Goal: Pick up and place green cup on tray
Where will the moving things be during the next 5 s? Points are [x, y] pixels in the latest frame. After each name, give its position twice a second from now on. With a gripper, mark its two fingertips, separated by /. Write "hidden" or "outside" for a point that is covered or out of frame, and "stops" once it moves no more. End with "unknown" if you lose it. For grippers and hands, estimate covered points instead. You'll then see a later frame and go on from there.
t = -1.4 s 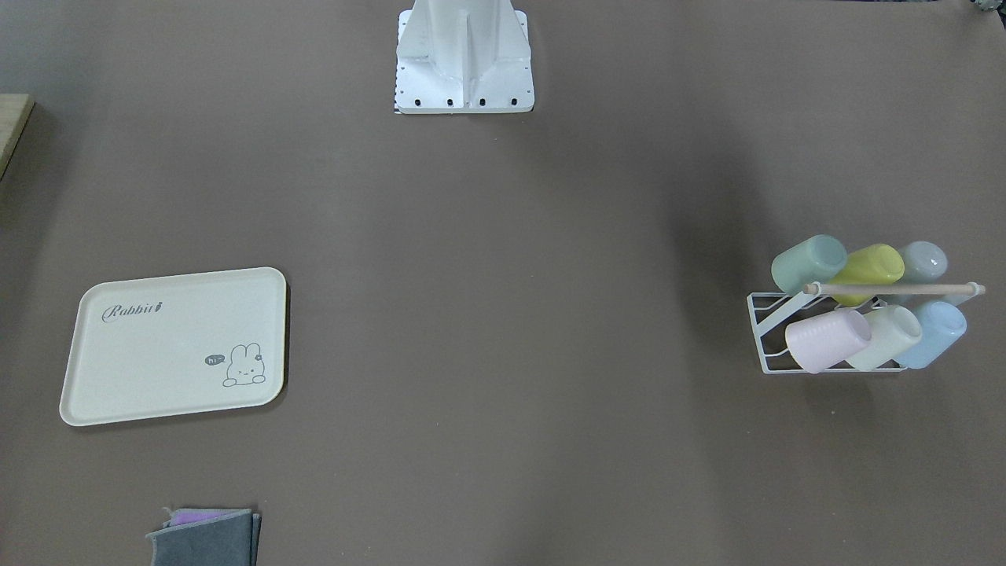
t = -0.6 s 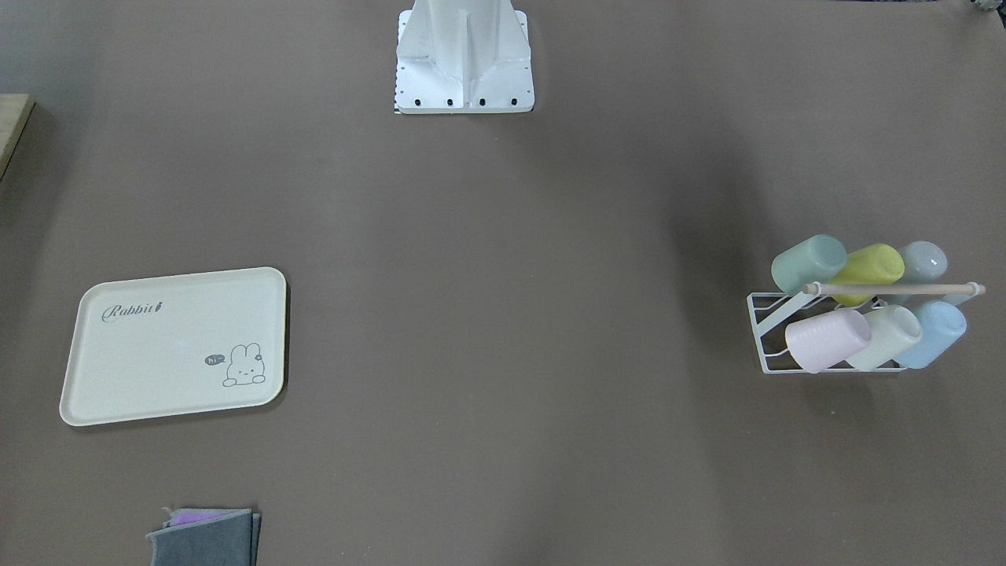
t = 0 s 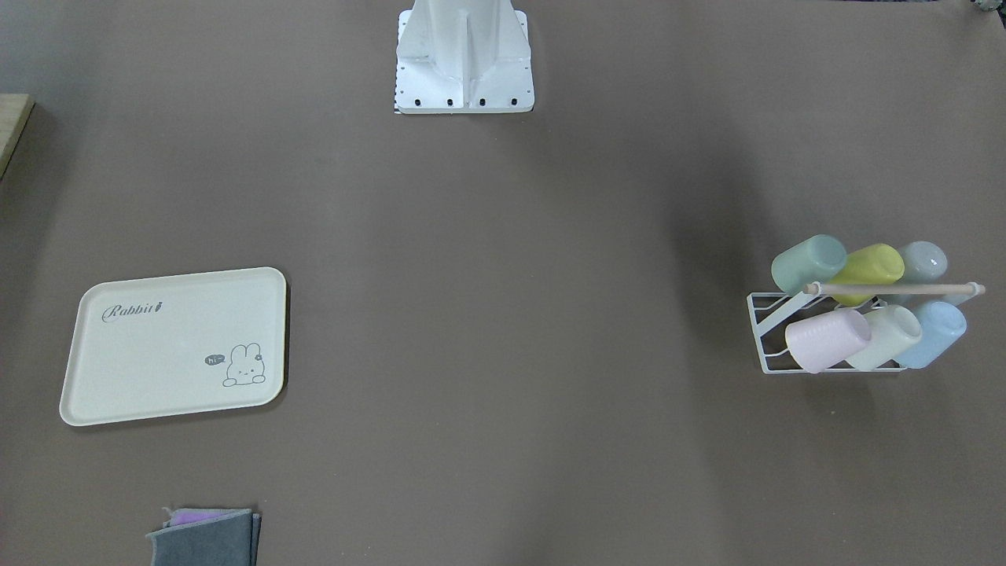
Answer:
robot's left gripper: outside outside outside outside outside outside outside [979, 168]/[905, 145] [903, 165]/[835, 136] [856, 169]/[794, 140] [823, 186]/[780, 160]
robot's right gripper: outside outside outside outside outside outside [10, 305]/outside [75, 320]/[22, 330] [104, 331]/[53, 342] [101, 339]/[58, 349] [98, 349]/[67, 356]

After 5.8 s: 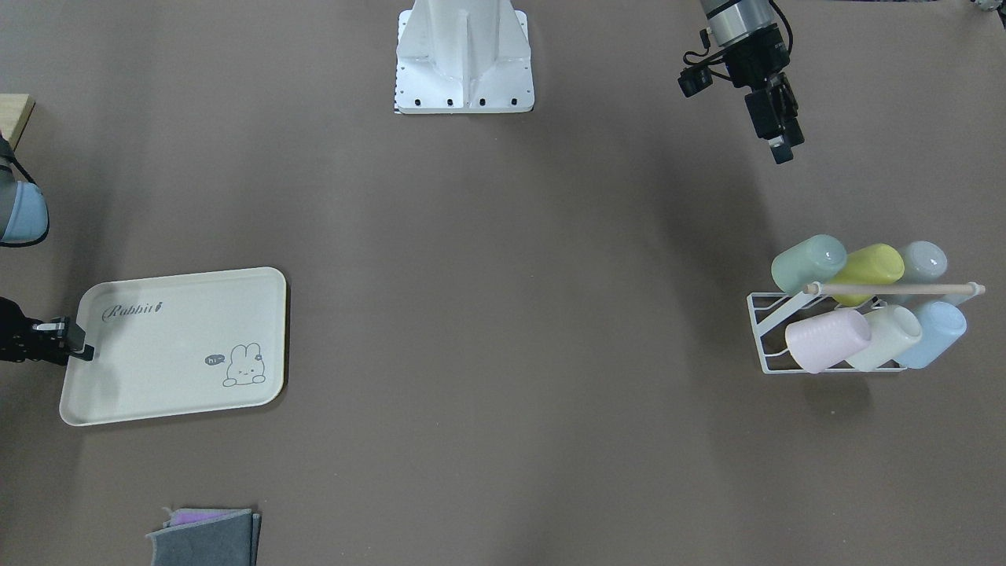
white rabbit tray: [176, 346] [176, 346] [176, 346] [178, 345] [182, 345] [227, 340] [301, 333] [370, 321] [436, 307] [491, 296] [485, 296]
robot's left gripper: [786, 162]/[797, 146] [768, 170]/[804, 155] [769, 190]/[809, 173] [764, 200]/[810, 186] [779, 217]/[824, 205] [785, 230]/[830, 217] [785, 247]/[830, 232] [797, 257]/[841, 241] [806, 270]/[849, 252] [806, 276]/[849, 258] [804, 280]/[847, 260]
robot's right gripper: [96, 355]/[73, 360] [95, 355]/[72, 360] [95, 355]/[72, 360] [95, 355]/[73, 360] [87, 359]/[85, 359] [99, 359]/[97, 360] [170, 350]/[168, 350] [303, 335]/[300, 335] [390, 311]/[388, 311] [400, 304]/[398, 305] [391, 307]/[388, 307]

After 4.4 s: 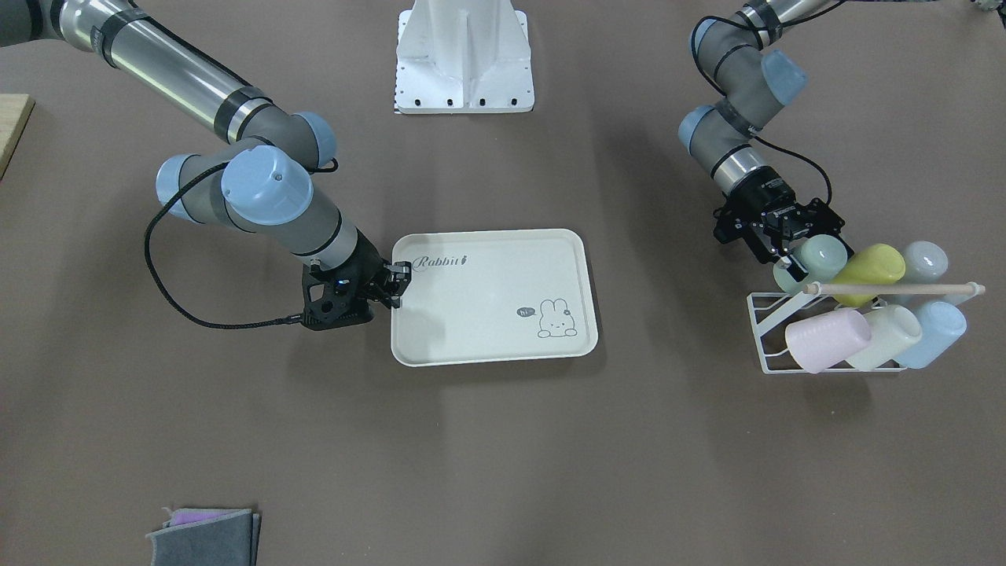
pale green cup: [810, 264] [810, 264] [810, 264] [810, 264] [811, 262] [813, 259] [825, 245] [837, 231] [840, 223] [835, 219] [815, 202]
robot's left gripper: [806, 276]/[849, 257] [804, 279]/[847, 260] [806, 282]/[847, 263] [816, 283]/[847, 269] [816, 281]/[847, 267] [820, 273]/[852, 259] [834, 261]/[866, 246] [842, 250]/[874, 237] [850, 231]/[883, 219] [852, 228]/[877, 220] [845, 222]/[844, 218]
robot's right gripper: [402, 304]/[399, 305] [393, 306]/[390, 307] [387, 311]/[362, 316] [332, 334]/[276, 343] [169, 345]/[107, 355] outside outside outside outside stops

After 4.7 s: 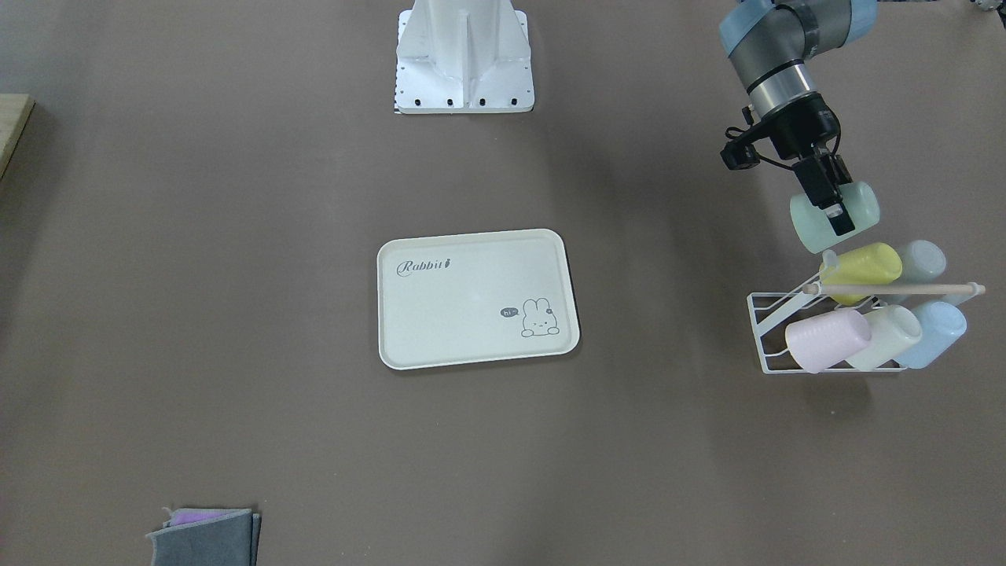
pale green cup: [833, 217] [804, 192] [774, 167] [745, 142] [654, 148] [561, 155] [506, 167] [494, 183] [481, 200] [470, 230] [458, 265]
robot's left gripper: [848, 231]/[862, 226] [849, 200]/[844, 199] [844, 164]/[825, 164] [769, 173]/[740, 163] [659, 181]/[633, 165] [550, 188]/[527, 162] [519, 193]/[496, 164] [517, 180]/[494, 148] [491, 215]/[461, 182] [493, 272]/[459, 241] [480, 306]/[447, 275]

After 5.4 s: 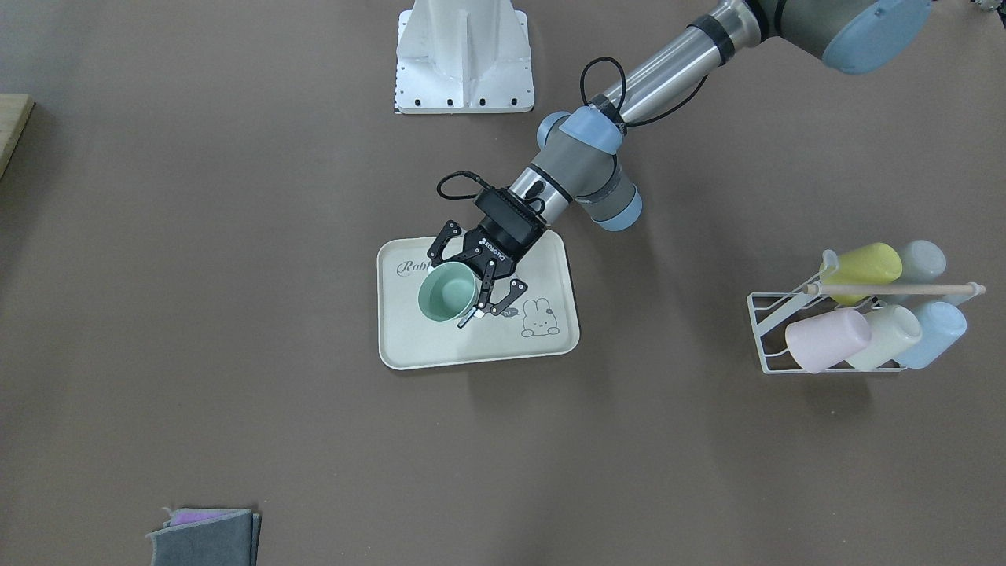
pale green cup: [450, 292] [446, 288] [444, 283] [448, 280] [453, 278] [453, 278] [454, 278] [458, 278] [462, 280] [466, 281] [472, 280]
robot's left gripper: [459, 321]/[426, 291] [452, 323]/[421, 294] [451, 310]/[422, 282] [458, 306]/[432, 278] [461, 308]/[437, 281] [460, 308]/[437, 281] [462, 309]/[438, 281] [466, 308]/[441, 281] [467, 308]/[441, 280] [475, 309]/[441, 272] [485, 305]/[450, 267]

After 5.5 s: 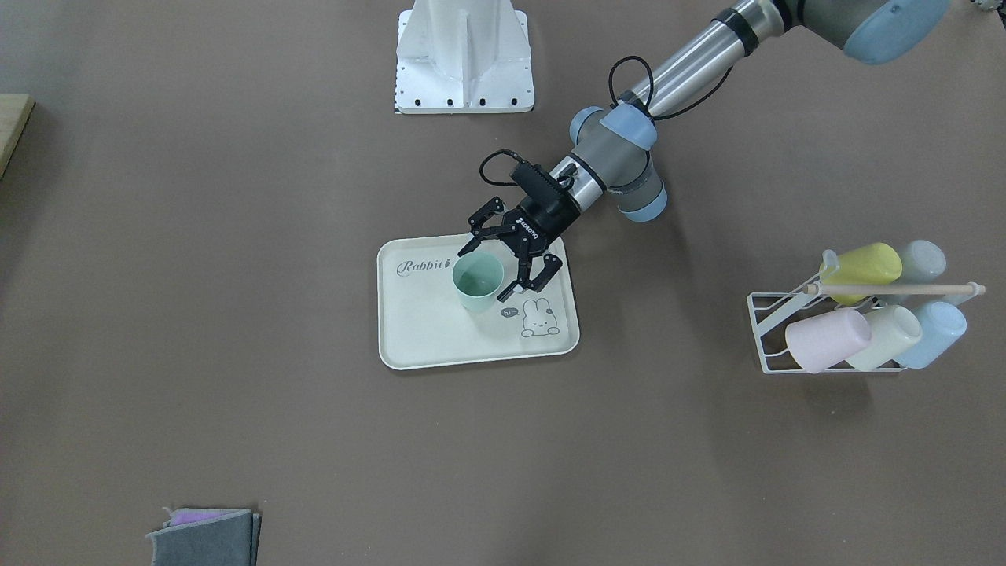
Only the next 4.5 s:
robot's left gripper: [499, 295]/[464, 255] [513, 269]/[478, 228] [518, 244]/[477, 205] [534, 253]/[489, 219] [584, 278]/[534, 245] [714, 272]/[647, 243] [933, 263]/[853, 242] outside/[984, 238] outside outside

